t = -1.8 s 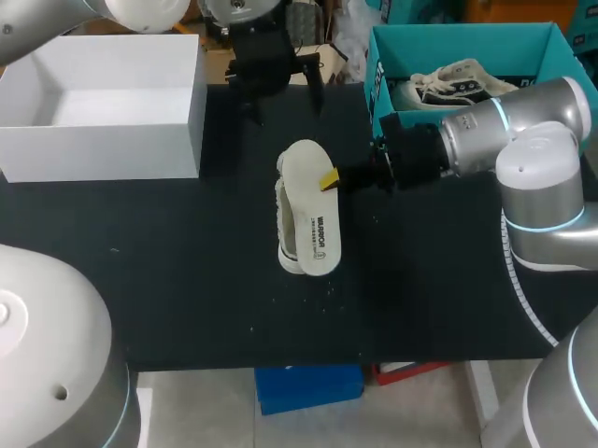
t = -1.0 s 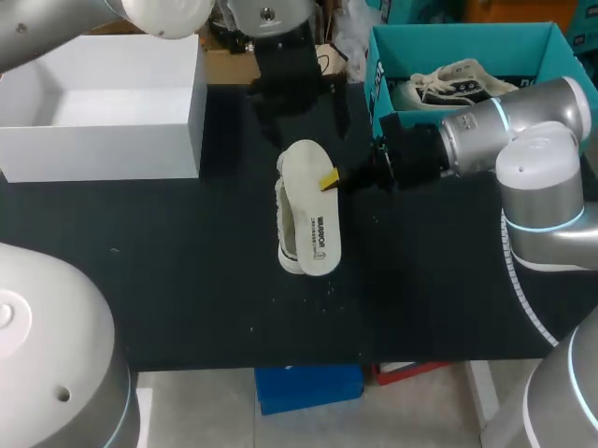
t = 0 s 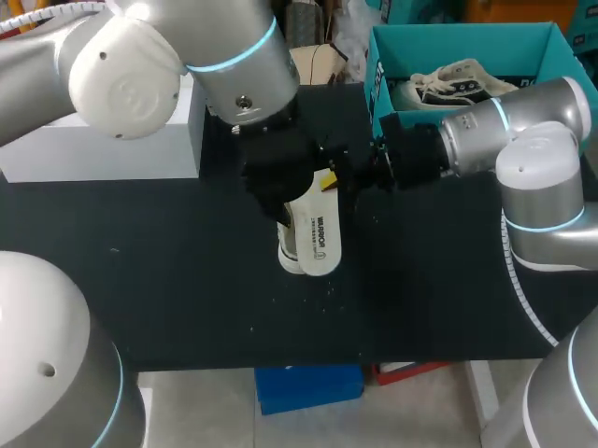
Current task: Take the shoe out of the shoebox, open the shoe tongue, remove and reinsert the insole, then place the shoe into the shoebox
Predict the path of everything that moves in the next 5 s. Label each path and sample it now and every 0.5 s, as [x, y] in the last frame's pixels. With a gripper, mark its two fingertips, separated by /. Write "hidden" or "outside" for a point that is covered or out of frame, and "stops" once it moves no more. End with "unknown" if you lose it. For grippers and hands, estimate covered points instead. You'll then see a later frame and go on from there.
robot's left gripper: [353, 210]/[296, 223] [320, 207]/[273, 224] [301, 204]/[274, 229] [295, 214]/[272, 229] [283, 242]/[264, 259] [273, 254]/[257, 266] [265, 253]/[259, 273] [257, 246]/[256, 266] [254, 233]/[261, 256] [273, 215]/[278, 238] [294, 208]/[297, 228]

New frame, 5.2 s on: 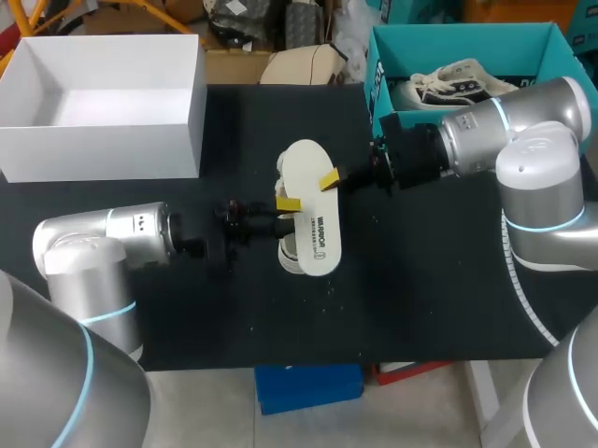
white insole: [312, 206] [312, 206] [315, 206] [318, 206] [315, 212] [295, 235] [273, 250] [264, 262] [261, 265] [264, 263] [268, 261]
robot's left gripper: [300, 207]/[303, 223] [310, 207]/[311, 214] [317, 208]/[317, 210] [320, 207]/[321, 209] [318, 213]/[318, 215] [292, 247]/[292, 249] [276, 249]/[275, 251] [262, 265]/[261, 267] [261, 264]/[260, 267] [262, 264]/[261, 267] [270, 276]/[270, 278]
robot's right gripper: [319, 187]/[319, 188] [319, 187]/[319, 188] [320, 187]/[320, 188] [318, 181]/[323, 190] [324, 162]/[346, 190] [358, 163]/[393, 184] [365, 167]/[406, 184] [384, 196]/[429, 202] [392, 201]/[437, 206] [411, 233]/[458, 220] [413, 237]/[461, 223]

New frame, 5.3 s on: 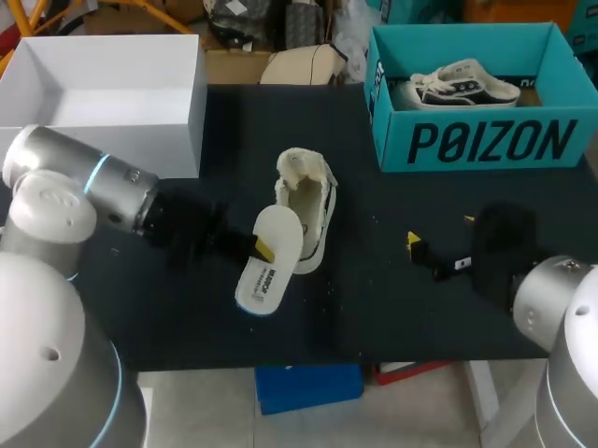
white insole: [270, 260] [280, 249] [286, 254] [291, 245] [294, 237] [298, 229] [302, 219] [302, 222] [304, 222] [304, 218] [309, 207]
robot's left gripper: [272, 261]/[271, 263] [282, 249]/[281, 251] [286, 255]/[284, 257] [291, 246]/[289, 247] [291, 239]/[289, 241] [299, 230]/[297, 232] [307, 217]/[304, 219] [316, 213]/[290, 232] [301, 235]/[289, 243] [296, 236]/[293, 238] [304, 223]/[302, 224]

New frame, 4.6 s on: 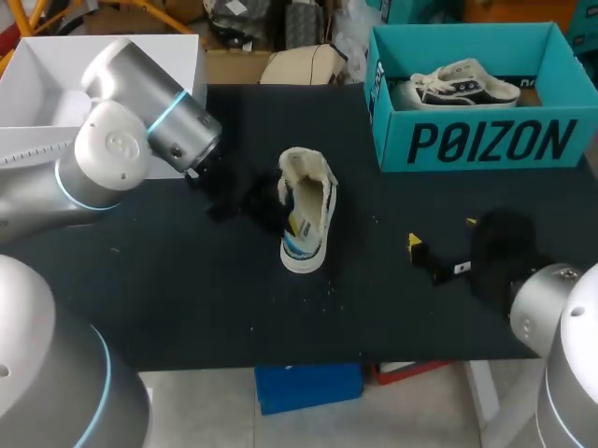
white insole: [305, 217] [310, 204] [315, 200] [310, 201] [309, 210] stops
robot's left gripper: [297, 234]/[294, 236] [306, 219]/[303, 221] [317, 214]/[311, 218] [329, 201]/[299, 219] [314, 205]/[295, 212] [297, 225]/[296, 225] [299, 238]/[299, 238] [305, 245]/[305, 245] [306, 208]/[306, 208] [263, 139]/[263, 139] [301, 133]/[301, 133]

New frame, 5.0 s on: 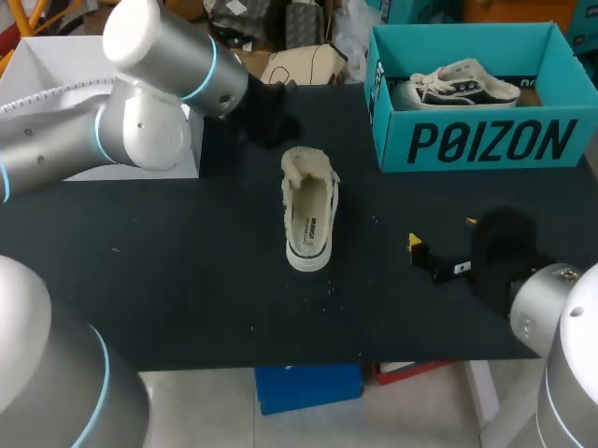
robot's left gripper: [301, 133]/[301, 133] [316, 167]/[316, 167] [312, 192]/[312, 192] [320, 202]/[320, 202] [318, 194]/[318, 194] [322, 198]/[322, 198] [331, 203]/[331, 203] [312, 175]/[312, 175] [291, 180]/[280, 185] [286, 173]/[244, 187] [284, 176]/[239, 185]

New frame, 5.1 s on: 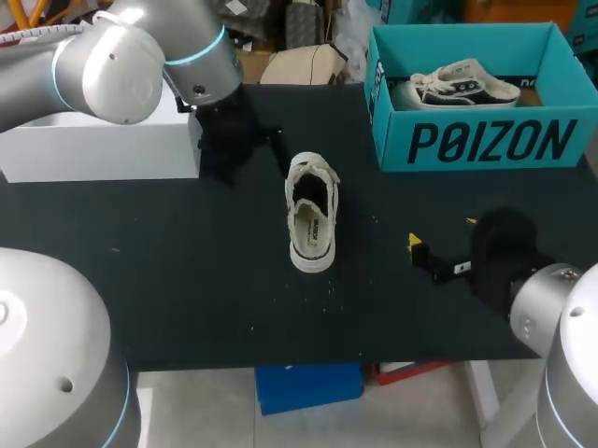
white insole: [312, 215] [312, 215] [312, 215] [312, 215] [312, 215] [308, 200] [302, 151] [254, 86] [204, 81] [200, 82] [167, 70]
black and cream canvas sneaker: [311, 212] [311, 212] [311, 212] [311, 212] [311, 212] [308, 197] [301, 147] [251, 80] [201, 75] [197, 76] [161, 64]
robot's left gripper: [286, 177]/[241, 185] [299, 186]/[254, 190] [292, 194]/[262, 196] [290, 203]/[263, 206] [290, 211]/[276, 213] [289, 202]/[288, 202] [286, 148]/[284, 148] [231, 85]/[229, 86] [182, 84]/[181, 86] [180, 87]/[179, 88] [151, 81]/[150, 82]

